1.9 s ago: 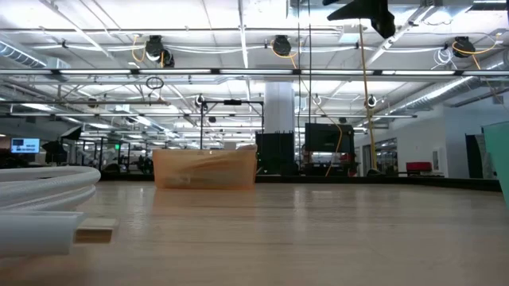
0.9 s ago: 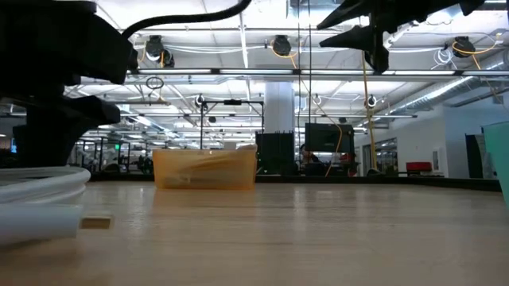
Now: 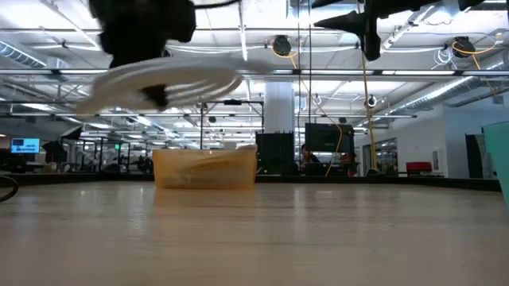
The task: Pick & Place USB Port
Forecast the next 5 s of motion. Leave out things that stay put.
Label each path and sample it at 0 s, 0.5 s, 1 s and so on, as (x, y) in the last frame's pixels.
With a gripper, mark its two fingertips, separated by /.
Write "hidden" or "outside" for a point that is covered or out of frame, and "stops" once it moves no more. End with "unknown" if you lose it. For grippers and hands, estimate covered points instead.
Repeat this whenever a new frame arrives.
coiled white USB cable: (167, 83) (219, 45) (212, 43) (207, 38) (210, 28) (215, 22) (227, 22) (237, 29) (241, 22) (243, 13) hidden
robot's left gripper: (156, 112)/(156, 110) (200, 64)/(202, 62) (211, 57)/(213, 55) (199, 39)/(199, 37) (213, 39)/(212, 38) (222, 36)/(221, 35) (232, 33)/(232, 32) (242, 48)/(241, 47) (243, 38)/(242, 36) outside outside
robot's right gripper: (313, 11)/(316, 26) outside/(300, 10) (278, 3)/(279, 19) (271, 9)/(272, 26) (271, 6)/(271, 23) (270, 7)/(271, 32) (268, 4)/(270, 44) (268, 12)/(271, 42) (269, 23)/(270, 31) (273, 1)/(273, 9) outside

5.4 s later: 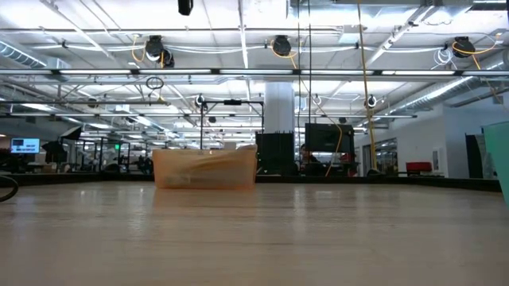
coiled white USB cable: hidden hidden hidden hidden hidden hidden hidden (235, 11) (245, 14) (257, 30) (263, 43)
robot's left gripper: outside outside outside outside outside outside outside outside outside (241, 16)/(243, 13) (251, 31)/(254, 29)
robot's right gripper: outside outside outside outside outside outside outside outside (307, 27)/(311, 40) (299, 52)/(306, 62) (284, 54)/(294, 66)

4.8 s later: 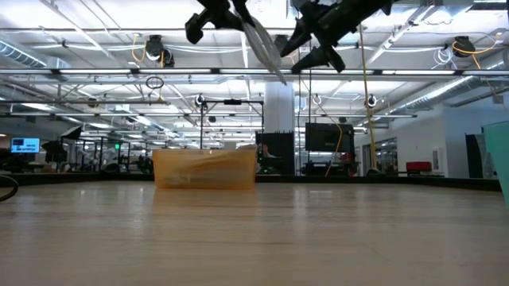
coiled white USB cable: (262, 44) (264, 43) (274, 46) (281, 53) (284, 55) (283, 51) (272, 80) (249, 88) (216, 102) (216, 116) (218, 130)
robot's left gripper: (254, 26)/(256, 24) (254, 25)/(257, 22) (264, 28)/(267, 25) (267, 28)/(270, 24) (233, 40)/(237, 36) (217, 69)/(218, 69) (209, 58)/(209, 58) (173, 46)/(174, 45) (162, 45)/(163, 44) (159, 42)/(159, 41) (159, 40)/(160, 40)
robot's right gripper: (285, 59)/(294, 70) (282, 59)/(292, 71) (275, 66)/(286, 77) (281, 73)/(282, 74) (305, 65)/(305, 66) (304, 45)/(305, 45) (292, 95)/(292, 95) (276, 104)/(277, 104) (242, 123)/(242, 123) (241, 132)/(241, 132) (249, 142)/(249, 142)

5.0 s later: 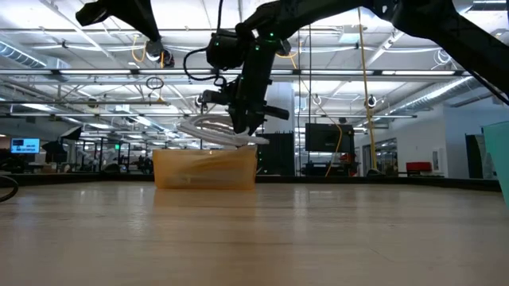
coiled white USB cable: (218, 130) (215, 131) (212, 131) (211, 137) (212, 145) (212, 145) (212, 145) (212, 145) (212, 146) stops
robot's right gripper: (249, 142)/(249, 142) (244, 145)/(245, 145) (241, 144)/(242, 144) (238, 144)/(242, 144) (234, 143)/(247, 145) (241, 126)/(253, 129) (205, 76)/(205, 77) (192, 121)/(192, 121) (191, 128)/(191, 128) (198, 150)/(198, 150) (199, 152)/(199, 152)

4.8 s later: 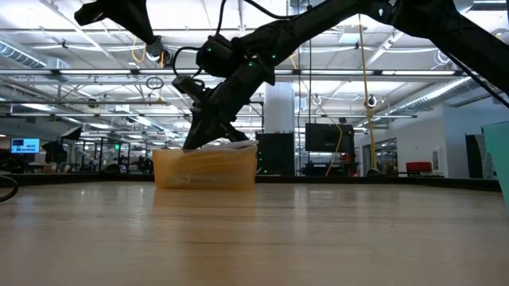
robot's left gripper: (154, 44)/(154, 44) (152, 45)/(153, 44) (151, 45)/(151, 45) (152, 48)/(153, 48) (160, 47)/(160, 47) (194, 127)/(194, 127) (202, 173)/(202, 173) (212, 170)/(212, 170) (220, 167)/(220, 167) (234, 153)/(234, 153) (281, 14)/(281, 14)
robot's right gripper: (199, 152)/(199, 152) (197, 149)/(197, 149) (194, 123)/(194, 123) (219, 36)/(219, 36) outside outside outside outside outside outside outside

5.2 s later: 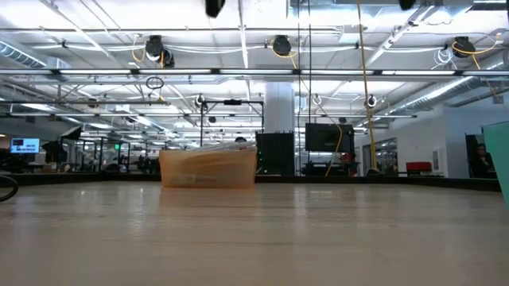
robot's left gripper: outside outside outside outside outside outside outside outside outside outside (142, 20)/(142, 20)
robot's right gripper: outside outside (447, 32)/(447, 32) outside (437, 37)/(437, 37) (421, 71)/(421, 71) (401, 86)/(401, 86) (401, 93)/(401, 93) stops

